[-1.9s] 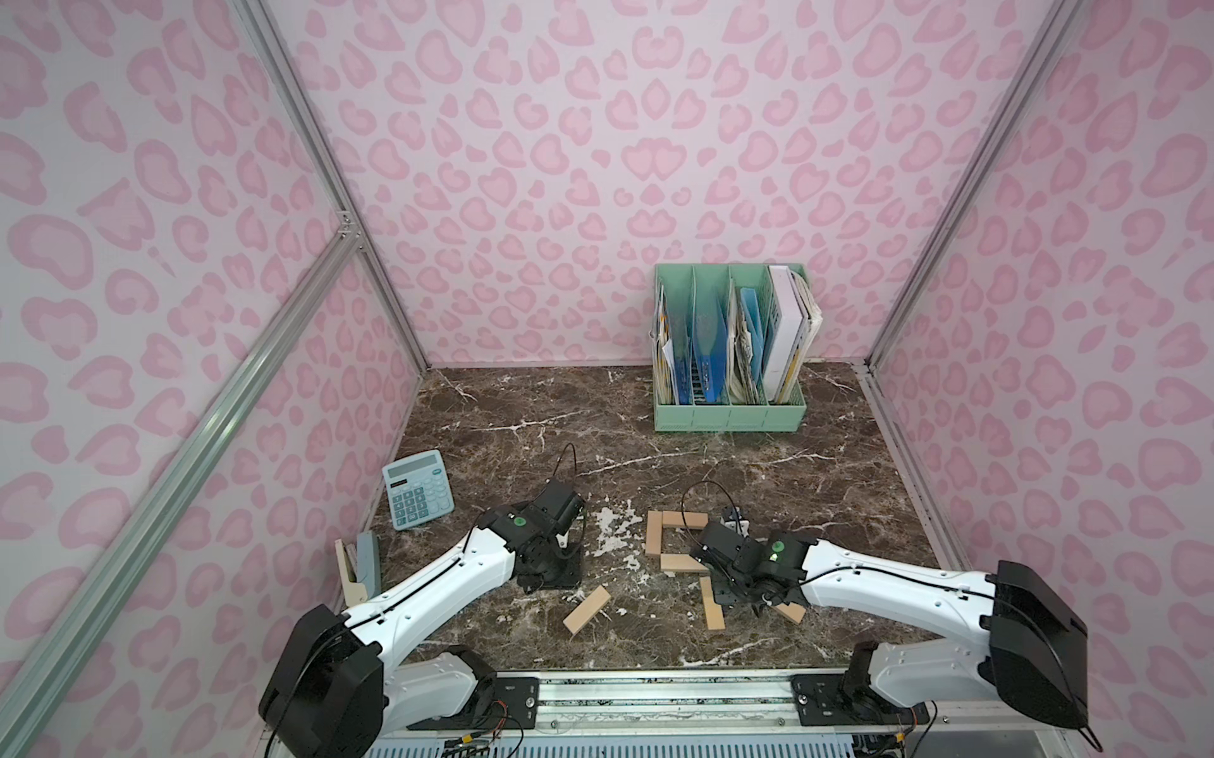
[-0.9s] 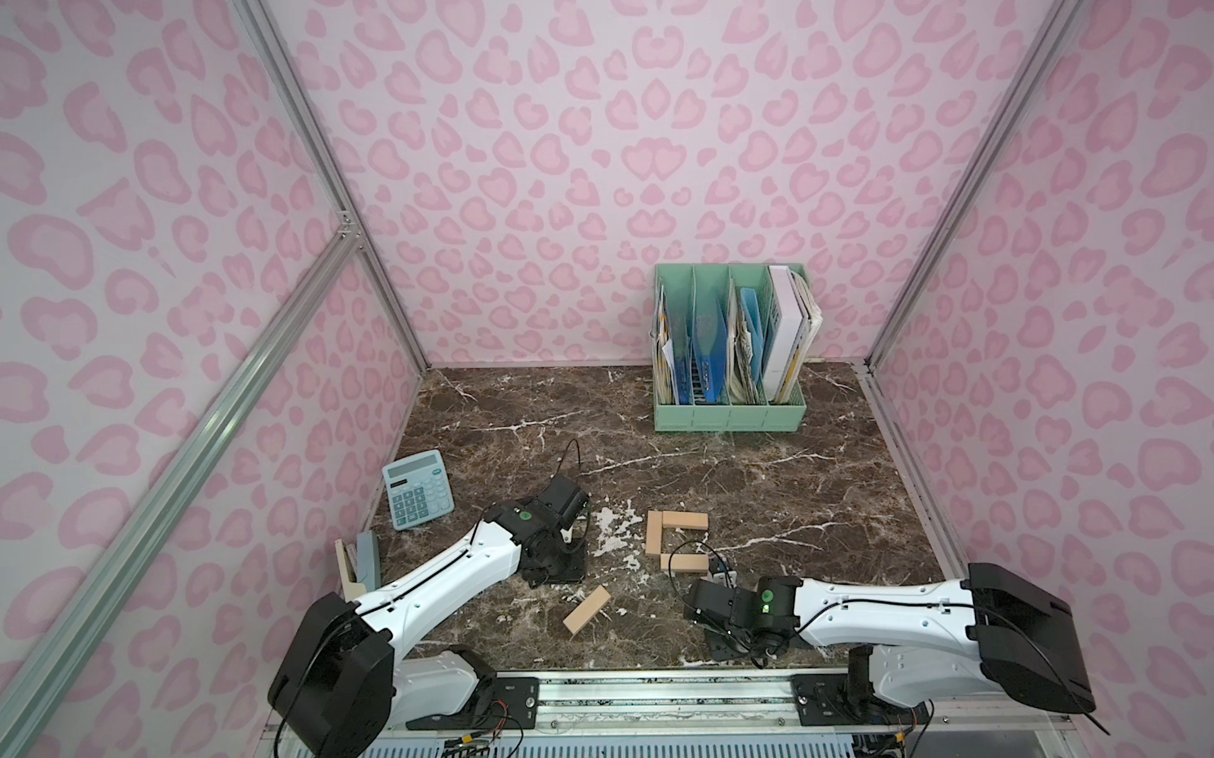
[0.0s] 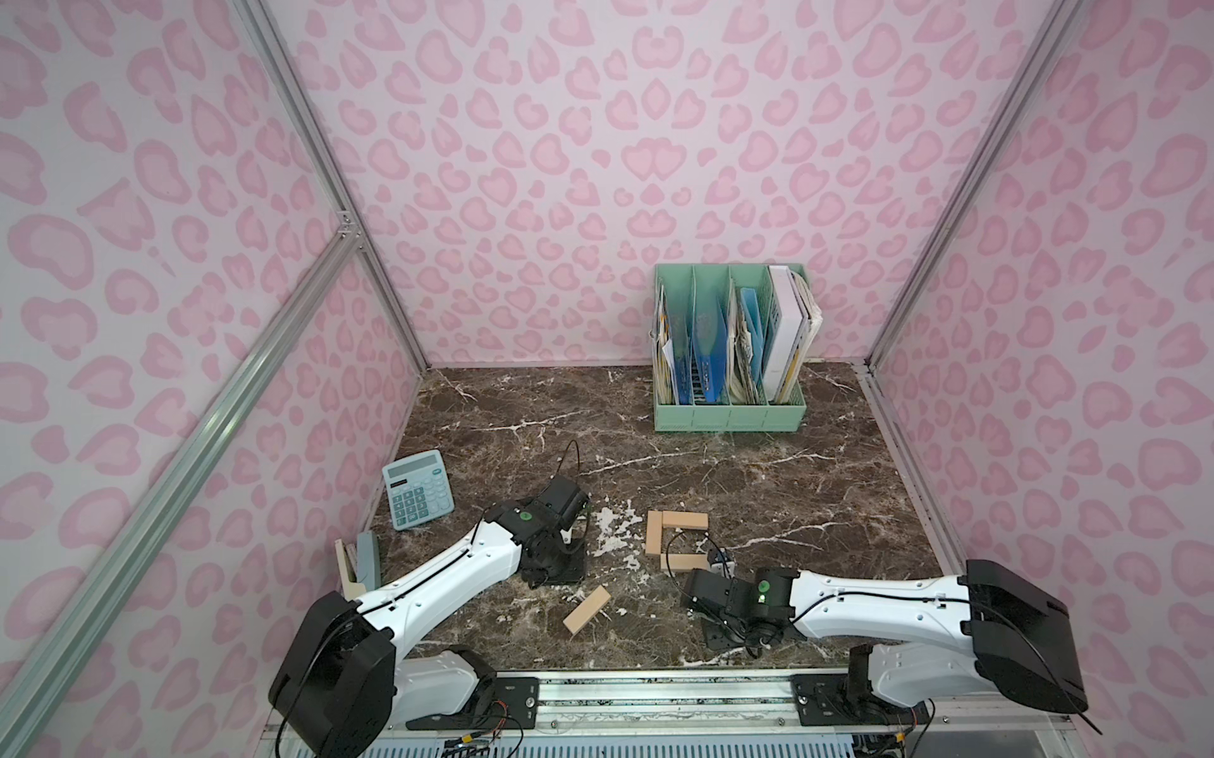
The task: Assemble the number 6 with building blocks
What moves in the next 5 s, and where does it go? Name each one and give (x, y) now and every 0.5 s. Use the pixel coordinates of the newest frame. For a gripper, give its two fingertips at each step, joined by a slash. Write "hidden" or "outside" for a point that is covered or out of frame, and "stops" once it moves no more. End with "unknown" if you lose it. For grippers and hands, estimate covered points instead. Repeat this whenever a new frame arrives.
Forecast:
wooden block: (588, 608) (588, 608) (588, 608) (588, 608) (588, 608) (588, 608) (588, 608) (586, 609) (605, 598) (626, 589) (631, 589)
robot's left gripper: (564, 575)/(582, 575) (564, 575)/(581, 574) (564, 575)/(582, 574) (567, 570)/(585, 569) (560, 584)/(578, 583) (559, 609)/(581, 609) (567, 615)/(593, 617) (572, 610)/(599, 615) (590, 598)/(608, 601) (620, 586)/(637, 589) (621, 589)/(638, 592)
robot's right gripper: (716, 629)/(718, 629) (713, 628)/(716, 627) (705, 624)/(708, 624) (729, 560)/(732, 560) (733, 551)/(736, 551) (737, 564)/(767, 566) (739, 569)/(769, 573) (744, 572)/(772, 577) stops

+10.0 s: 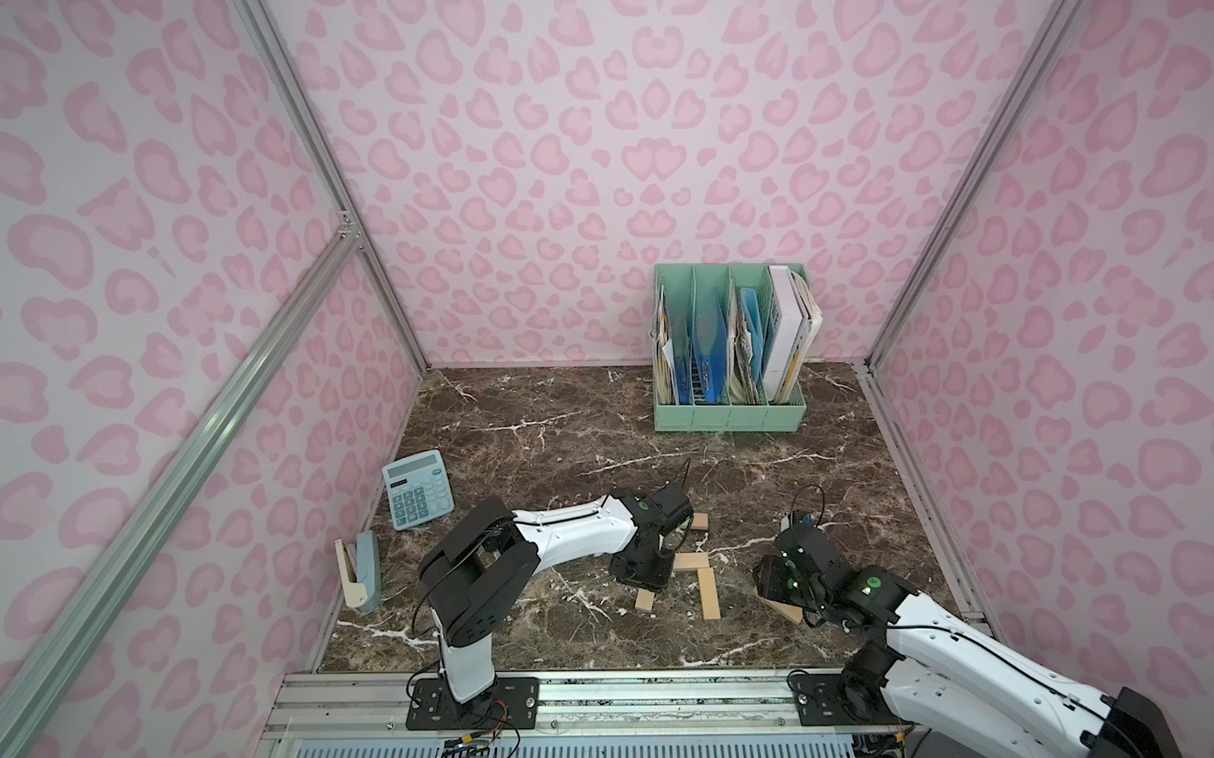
robot's left gripper: (641, 585)/(659, 589) (638, 583)/(659, 588) (611, 603)/(629, 608) (627, 618)/(643, 624) (636, 620)/(650, 625) (641, 620)/(648, 623) (643, 617)/(650, 620) (644, 616)/(651, 618) (631, 574)/(650, 579) (600, 565)/(619, 568) (593, 565)/(612, 568)

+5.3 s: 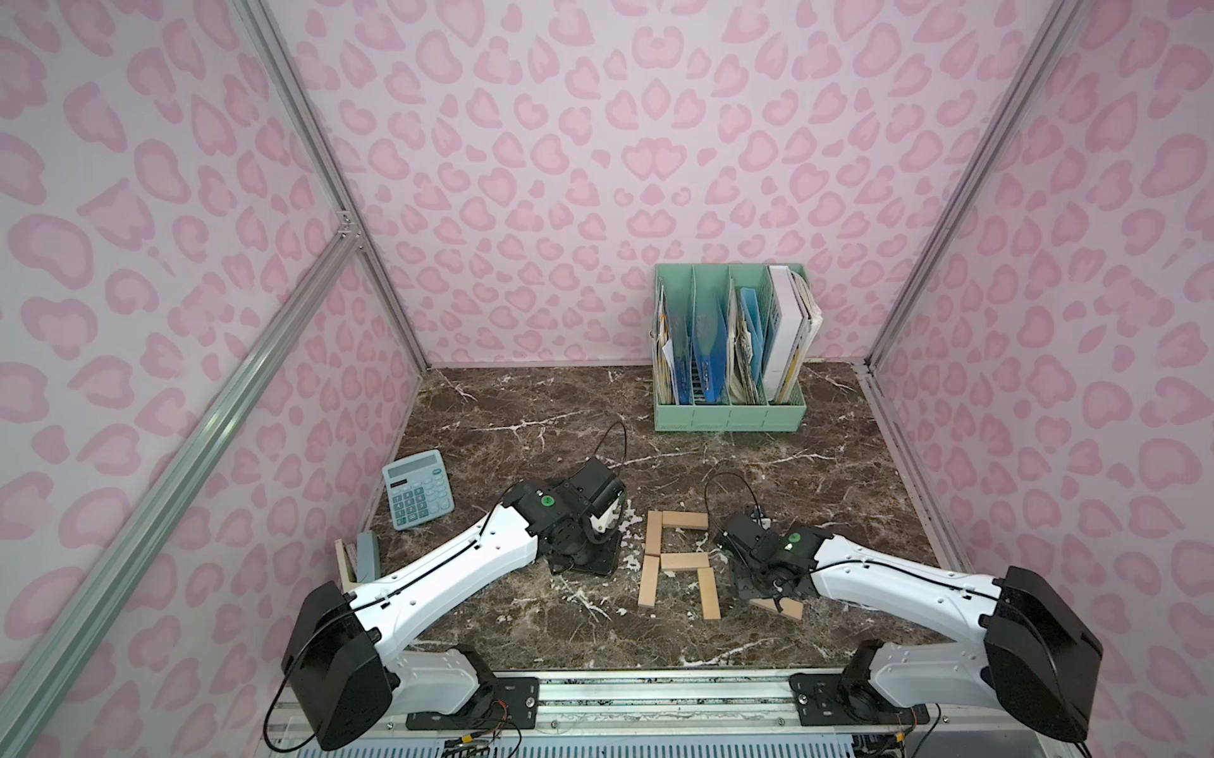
wooden block: (776, 605) hidden (767, 601) (750, 596) (744, 595) (744, 595) (744, 595) (744, 595) (744, 593) (744, 593) hidden
robot's right gripper: (737, 578)/(773, 577) (755, 587)/(794, 601) (764, 592)/(800, 614) (735, 585)/(766, 601) (716, 544)/(756, 544) (727, 555)/(746, 528) (743, 608)/(753, 581) stops

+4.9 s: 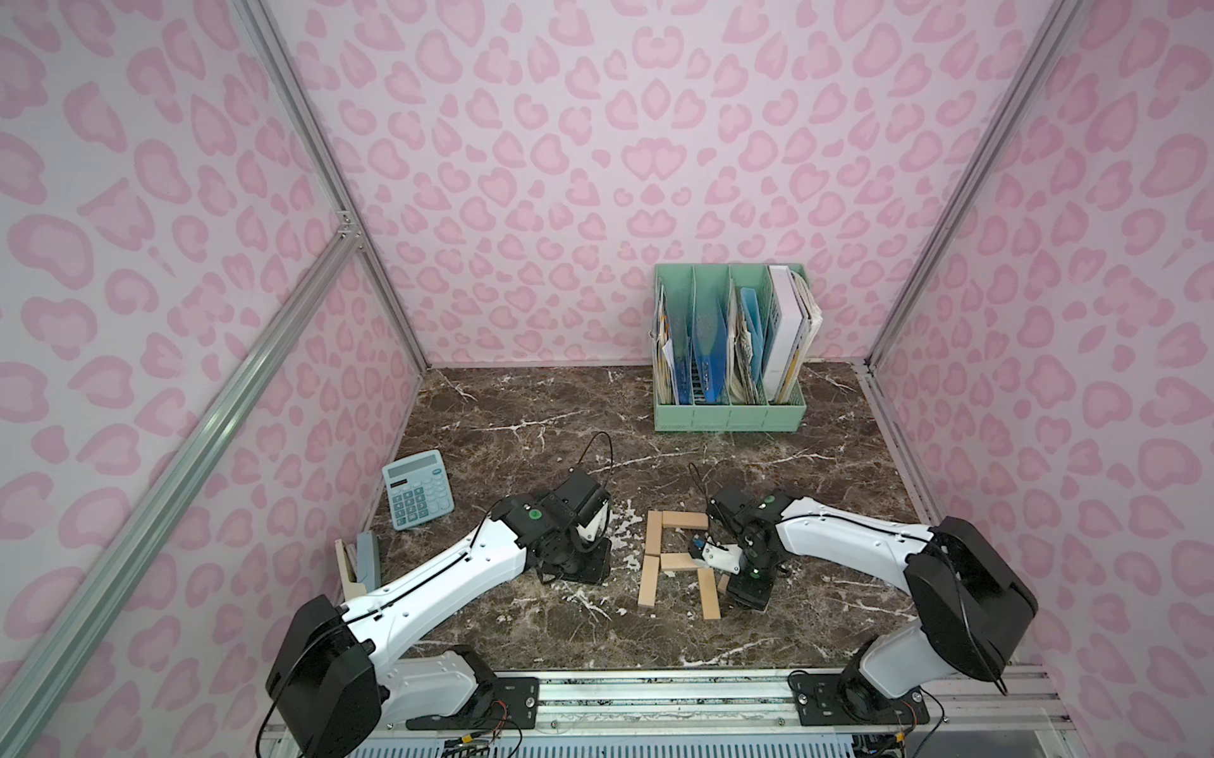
robot's right gripper: (740, 607)/(749, 580) (742, 602)/(746, 590) (739, 573)/(744, 560) (690, 579)/(694, 564) (666, 628)/(668, 612) (666, 635)/(668, 620) (664, 632)/(666, 616) (663, 630)/(665, 614) (660, 625)/(665, 596) (671, 583)/(681, 558) (723, 572)/(724, 572)

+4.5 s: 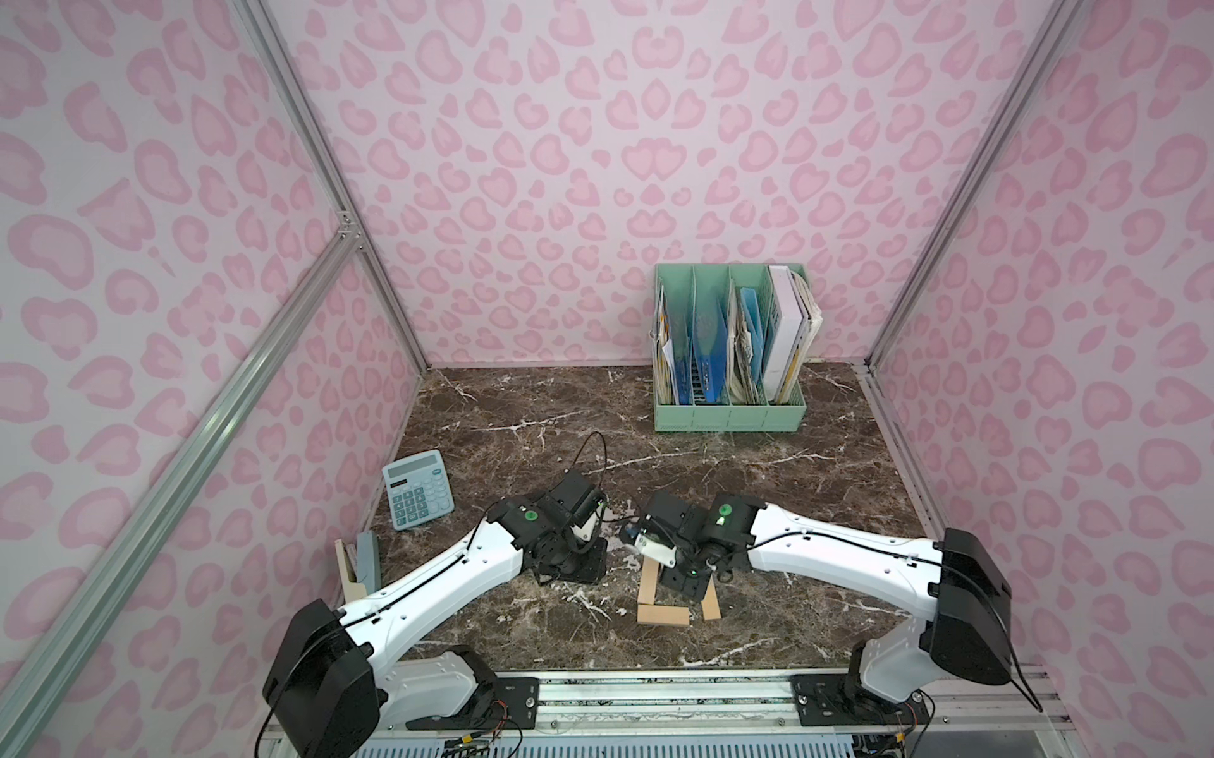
robot's right gripper: (671, 584)/(681, 558) (723, 572)/(724, 572) (732, 594)/(733, 593) (717, 606)/(718, 606) (711, 608)/(712, 608) (720, 600)/(721, 599) (722, 590)/(722, 590) (710, 590)/(711, 590) (707, 592)/(708, 591) (721, 610)/(722, 610) (706, 618)/(707, 618)

